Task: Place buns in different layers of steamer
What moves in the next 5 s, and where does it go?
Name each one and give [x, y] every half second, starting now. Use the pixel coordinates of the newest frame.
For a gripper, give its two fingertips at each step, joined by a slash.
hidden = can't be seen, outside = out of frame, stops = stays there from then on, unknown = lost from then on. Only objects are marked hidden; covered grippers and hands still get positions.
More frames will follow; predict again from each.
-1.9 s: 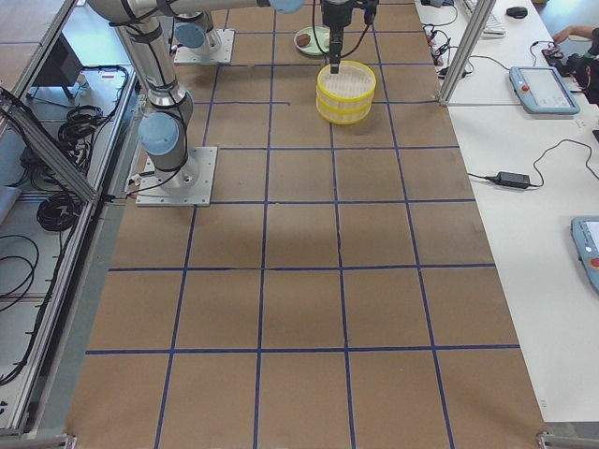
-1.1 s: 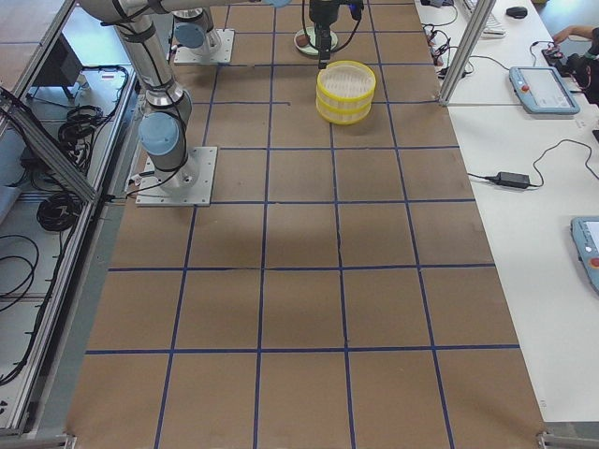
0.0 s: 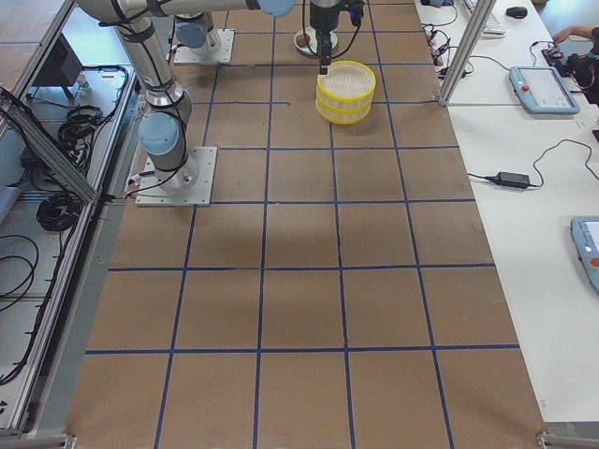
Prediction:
yellow steamer upper layer: [346, 85] [346, 85] [346, 85] [346, 85] [346, 85] [346, 85] [347, 86] [347, 88] [347, 90] [347, 105] [347, 119]
right gripper: [324, 75]/[324, 70] [333, 85]/[333, 80] [342, 95]/[342, 89] [349, 103]/[349, 97] [348, 105]/[348, 100] [347, 107]/[347, 102] [346, 108]/[346, 103] [346, 108]/[346, 104] [346, 108]/[346, 105] [348, 123]/[348, 120] [349, 138]/[349, 135]
left gripper: outside outside outside [324, 35]/[324, 30] [328, 34]/[328, 29] [331, 33]/[331, 27] [330, 36]/[330, 31] [327, 40]/[327, 35] [325, 44]/[325, 40] [332, 51]/[332, 46] [338, 58]/[338, 52]

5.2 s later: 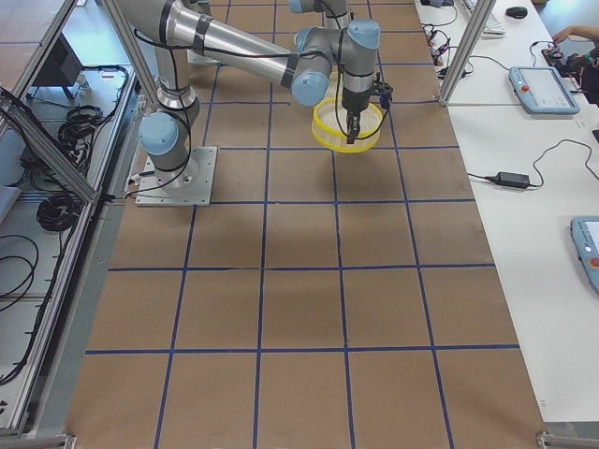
yellow steamer upper layer: [347, 124] [347, 124] [347, 124] [346, 117] [343, 104] [341, 91] [340, 84] stops
right gripper: [350, 144]/[350, 141] [350, 144]/[350, 141] [349, 144]/[349, 141] [347, 137]/[347, 134] [342, 124]/[342, 121] [337, 110]/[337, 107] [335, 103]/[335, 100] [334, 102]/[334, 99] [334, 101]/[334, 98] [336, 102]/[336, 99] [339, 104]/[339, 100]
left gripper: [341, 61]/[341, 55] [341, 52]/[341, 46] [341, 43]/[341, 37] [337, 40]/[337, 33] [327, 40]/[327, 34] [318, 41]/[318, 35] [312, 42]/[312, 36] stops

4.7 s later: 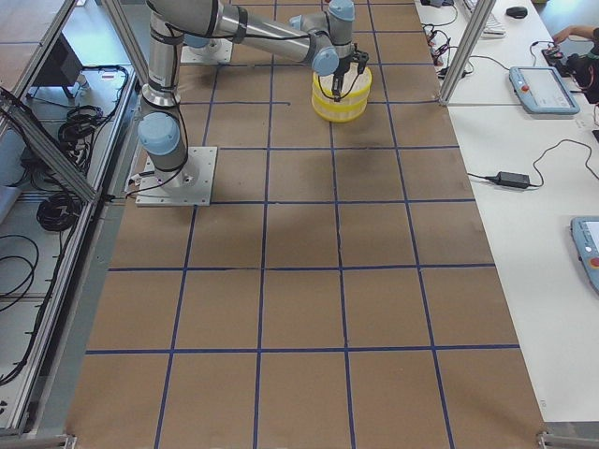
right gripper: [337, 102]/[337, 99] [340, 105]/[340, 101] [342, 108]/[342, 102] [350, 117]/[350, 110] [357, 126]/[357, 120] [358, 132]/[358, 125] [358, 131]/[358, 124] [357, 128]/[357, 122] [356, 126]/[356, 119] [338, 96]/[338, 90] [329, 80]/[329, 75]
left gripper: [307, 42]/[307, 37] [311, 42]/[311, 38] [315, 43]/[315, 38] [328, 44]/[328, 40] [337, 51]/[337, 46] [339, 58]/[339, 54] [342, 61]/[342, 56] [345, 63]/[345, 57] [348, 64]/[348, 58] outside outside

